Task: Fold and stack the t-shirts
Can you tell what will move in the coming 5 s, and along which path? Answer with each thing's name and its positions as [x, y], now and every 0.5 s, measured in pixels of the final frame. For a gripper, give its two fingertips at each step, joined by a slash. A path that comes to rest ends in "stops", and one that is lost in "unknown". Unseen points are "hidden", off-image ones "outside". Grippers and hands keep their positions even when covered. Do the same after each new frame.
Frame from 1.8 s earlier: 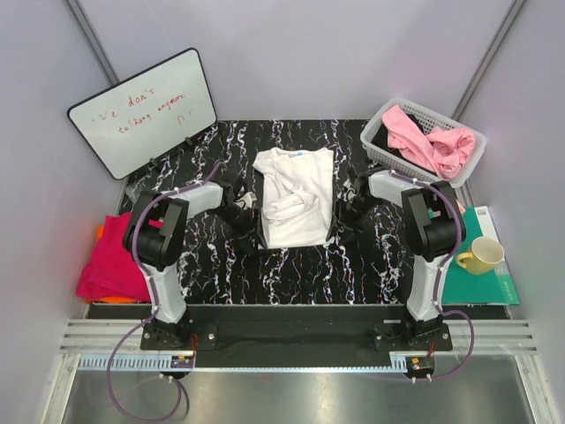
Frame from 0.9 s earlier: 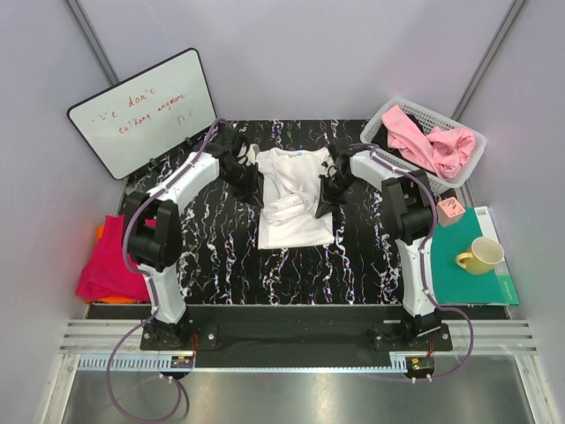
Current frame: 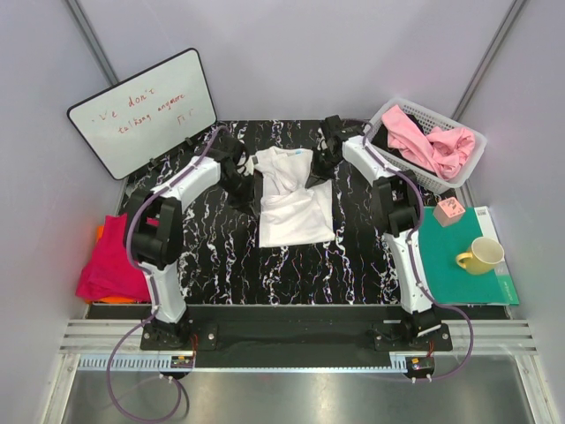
white t-shirt: [296, 197] [296, 197] [296, 197] [296, 197] [297, 195] [296, 203] [296, 197] [296, 181] [293, 170] [288, 163] [288, 163]
robot's left gripper: [257, 216]/[257, 216] [268, 210]/[268, 210] [263, 201]/[266, 200] [243, 231]/[261, 226] [265, 241]/[276, 238] [270, 251]/[270, 251] [272, 218]/[272, 218] [279, 188]/[279, 188] [275, 164]/[275, 164] [255, 164]/[272, 149] [244, 159]/[265, 151]
robot's right gripper: [307, 187]/[307, 187] [315, 176]/[315, 176] [321, 201]/[338, 207] [320, 227]/[338, 235] [320, 232]/[331, 237] [326, 247]/[326, 247] [322, 217]/[322, 217] [320, 173]/[320, 173] [312, 145]/[317, 147] [306, 151]/[325, 160] [325, 164]/[347, 172]

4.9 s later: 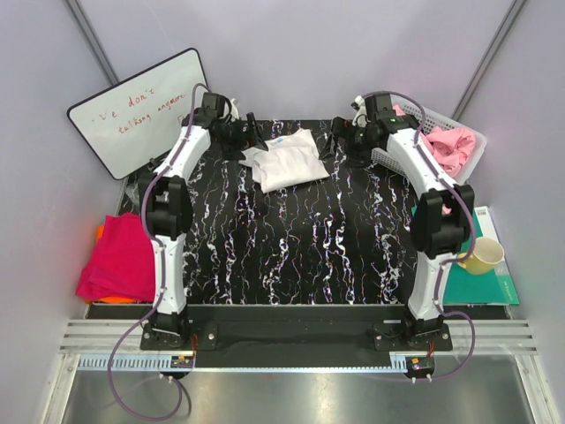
white t-shirt: [288, 163] [288, 163] [288, 163] [285, 214] [282, 234] [282, 234] [282, 234] [282, 234] [282, 234] [266, 224] [262, 227]
robot's left gripper: [245, 158]/[266, 148] [248, 165]/[265, 157] [260, 172]/[260, 172] [268, 240]/[269, 239] [254, 216]/[270, 213] [255, 227]/[266, 226] [261, 224]/[272, 224] [268, 229]/[273, 229] [272, 217]/[272, 217] [250, 213]/[250, 213] [229, 232]/[253, 229]
robot's right gripper: [321, 158]/[343, 166] [329, 178]/[352, 186] [329, 179]/[352, 188] [330, 189]/[353, 198] [327, 189]/[349, 199] [327, 195]/[349, 206] [328, 199]/[350, 211] stops

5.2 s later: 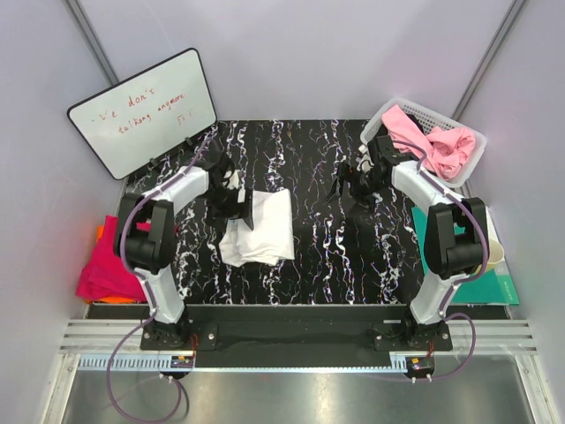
white t-shirt: [260, 228] [260, 228] [262, 226] [246, 225] [215, 230] [178, 232] [154, 239] [148, 249] [139, 251] [132, 250] [131, 250]
robot's left gripper: [227, 231]/[252, 227] [224, 240]/[249, 232] [243, 230]/[247, 228] [234, 222]/[234, 222] [203, 215]/[203, 215] [165, 216]/[165, 216] [147, 227]/[147, 227] [133, 239]/[134, 239] [118, 254]/[118, 254] [92, 252]/[120, 233] [122, 213]/[134, 204]
robot's right gripper: [325, 203]/[347, 214] [325, 204]/[346, 215] [324, 205]/[345, 215] [324, 205]/[345, 215] [318, 199]/[338, 208] [309, 196]/[330, 204] [310, 197]/[330, 206] [307, 199]/[328, 207] stops

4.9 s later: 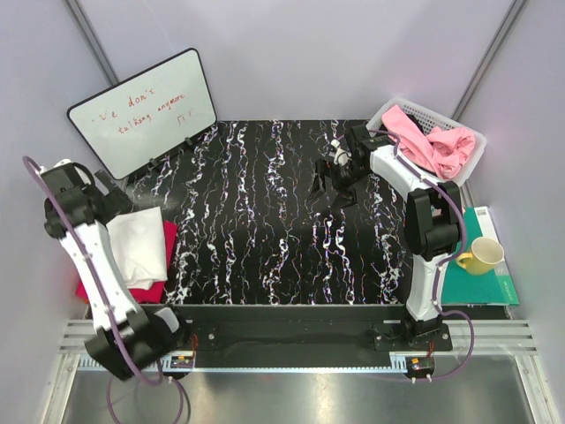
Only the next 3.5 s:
robot's left gripper: [95, 225]/[123, 204] [196, 238]/[196, 238] [191, 233]/[191, 233] [164, 233]/[164, 233] [150, 236]/[150, 236] [164, 214]/[164, 214] [179, 201]/[197, 190] [215, 196]/[241, 195]
robot's right gripper: [308, 202]/[329, 210] [306, 204]/[327, 212] [307, 209]/[328, 216] [308, 211]/[329, 218] [308, 212]/[330, 219] [308, 212]/[330, 220] [314, 202]/[337, 207] [341, 180]/[370, 183]

